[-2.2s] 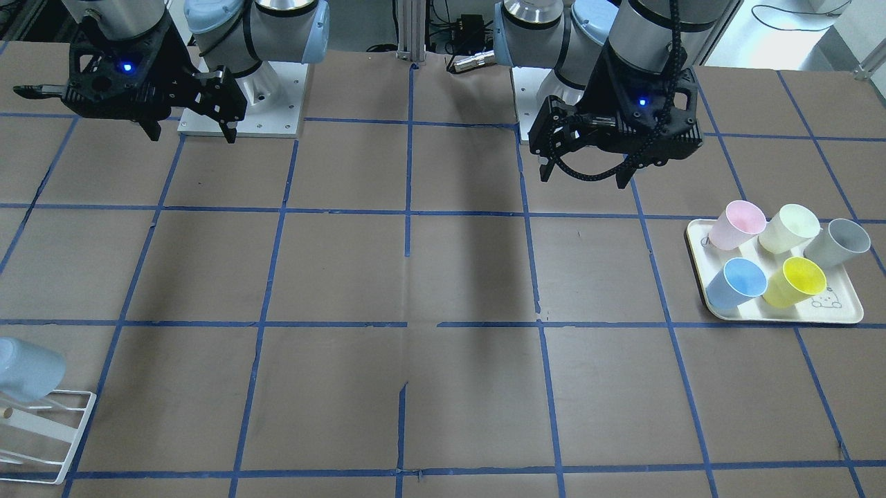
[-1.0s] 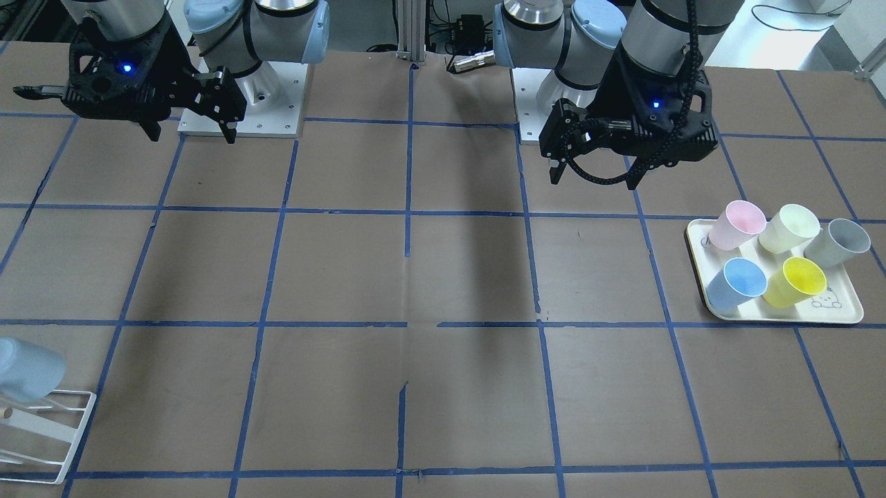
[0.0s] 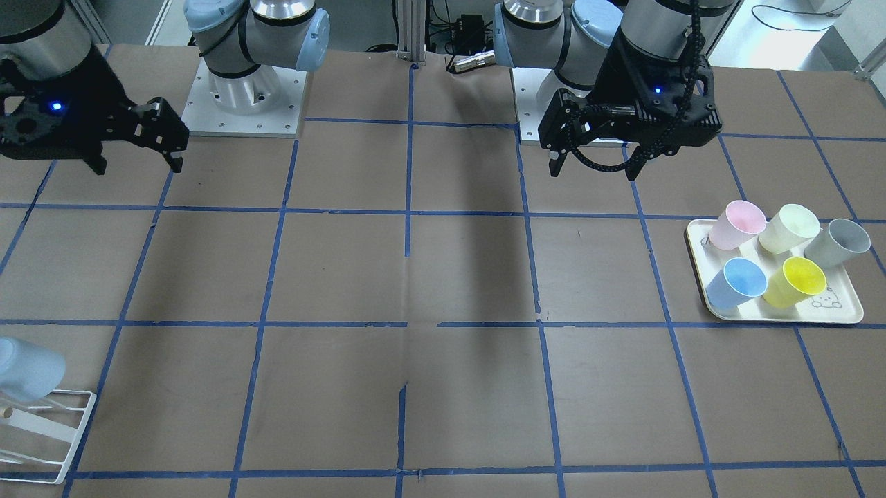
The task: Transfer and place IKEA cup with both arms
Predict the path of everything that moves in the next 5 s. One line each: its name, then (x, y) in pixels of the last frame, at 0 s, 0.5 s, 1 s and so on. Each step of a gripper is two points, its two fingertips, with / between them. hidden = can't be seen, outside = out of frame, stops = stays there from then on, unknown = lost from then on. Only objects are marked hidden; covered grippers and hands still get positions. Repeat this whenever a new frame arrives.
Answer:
robot's right gripper: (176, 170)/(106, 173) (89, 230)/(14, 242) (46, 289)/outside (43, 330)/outside (49, 341)/outside (52, 342)/outside (50, 343)/outside (45, 345)/outside (42, 344)/outside (37, 343)/outside (13, 349)/(13, 350)

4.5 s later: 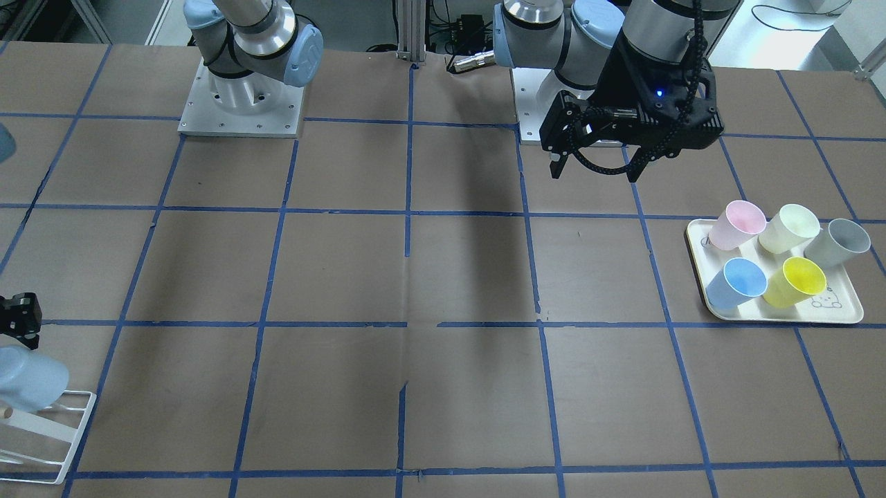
light blue plastic cup: (29, 379) (28, 377) (27, 376) (23, 378) (20, 380) (23, 380) (25, 381) (21, 382) (16, 378) (31, 342) (50, 301)
robot's right gripper: (37, 343)/outside (13, 349)/(13, 349) (41, 346)/outside (52, 347)/outside (55, 352)/outside (47, 360)/outside (45, 365)/outside (38, 366)/outside (30, 362)/outside outside outside

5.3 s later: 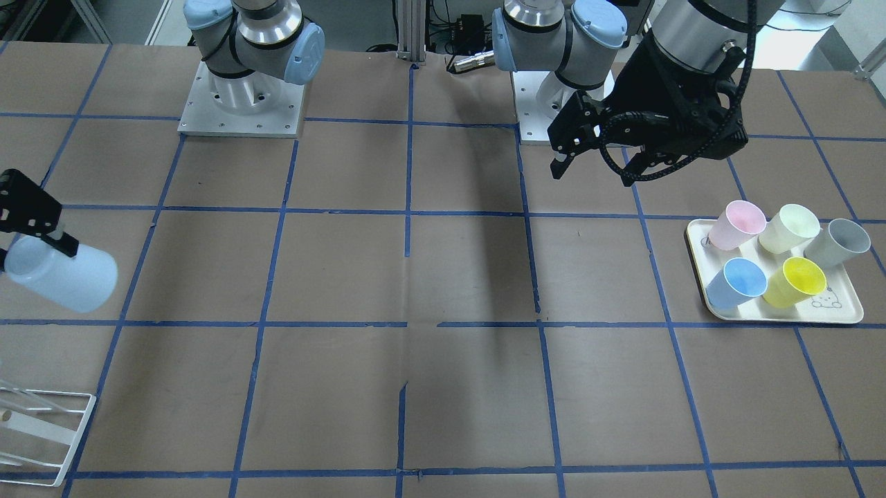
light blue plastic cup: (62, 274) (170, 231) (235, 212) (271, 210) (305, 204) (335, 189) (350, 183) (357, 182) (364, 182) stops
robot's left gripper: (620, 182)/(557, 174) (601, 183)/(550, 171) (566, 178)/(531, 159) (510, 168)/(495, 137) (466, 159)/(461, 119) (438, 174)/(433, 135) (388, 165)/(375, 124) (378, 176)/(363, 137) (368, 173)/(355, 144) (365, 167)/(352, 139) (356, 160)/(350, 149)
robot's right gripper: (76, 252)/(30, 271) (181, 209)/(161, 234) (215, 183)/(220, 204) (244, 197)/(257, 212) (284, 195)/(298, 205) (305, 186)/(318, 191) (340, 174)/(348, 180) stops

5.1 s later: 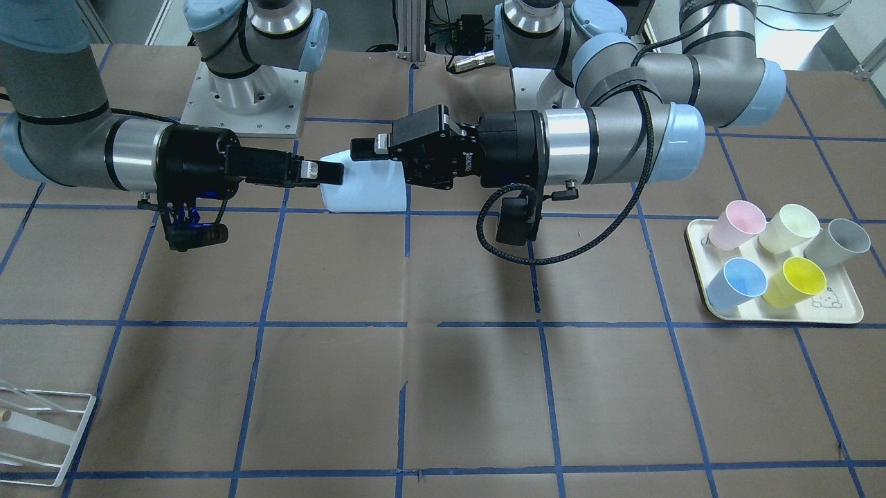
light blue plastic cup: (365, 181) (365, 177) (365, 172) (381, 187) (450, 218) (584, 245) (718, 271) (816, 283) (853, 284) (847, 288) (841, 293)
robot's left gripper: (356, 160)/(350, 149) (354, 156)/(353, 155) (354, 156)/(353, 155) (362, 162)/(361, 160) (419, 229)/(417, 229) (541, 275)/(539, 274) (692, 273)/(689, 273) (803, 272)/(800, 272) (861, 269)/(858, 268) (862, 275)/(860, 275) (847, 279)/(844, 278)
robot's right gripper: (344, 173)/(352, 177) (344, 173)/(352, 176) (333, 174)/(345, 175) (295, 176)/(312, 175) (235, 155)/(244, 158) (211, 154)/(185, 153) (213, 150)/(153, 139) (231, 148)/(169, 134) (238, 148)/(176, 136) (245, 149)/(180, 139) (251, 147)/(186, 137)

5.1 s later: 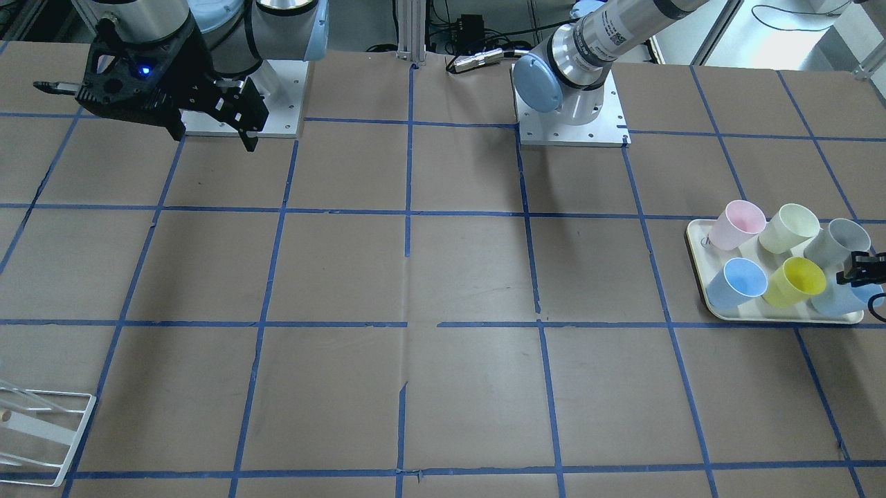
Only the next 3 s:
robot's left gripper: (849, 279)/(841, 278) (879, 276)/(835, 269) (880, 238)/(831, 227) (803, 183)/(750, 172) (697, 146)/(638, 143) (617, 160)/(553, 155) (613, 167)/(545, 161)

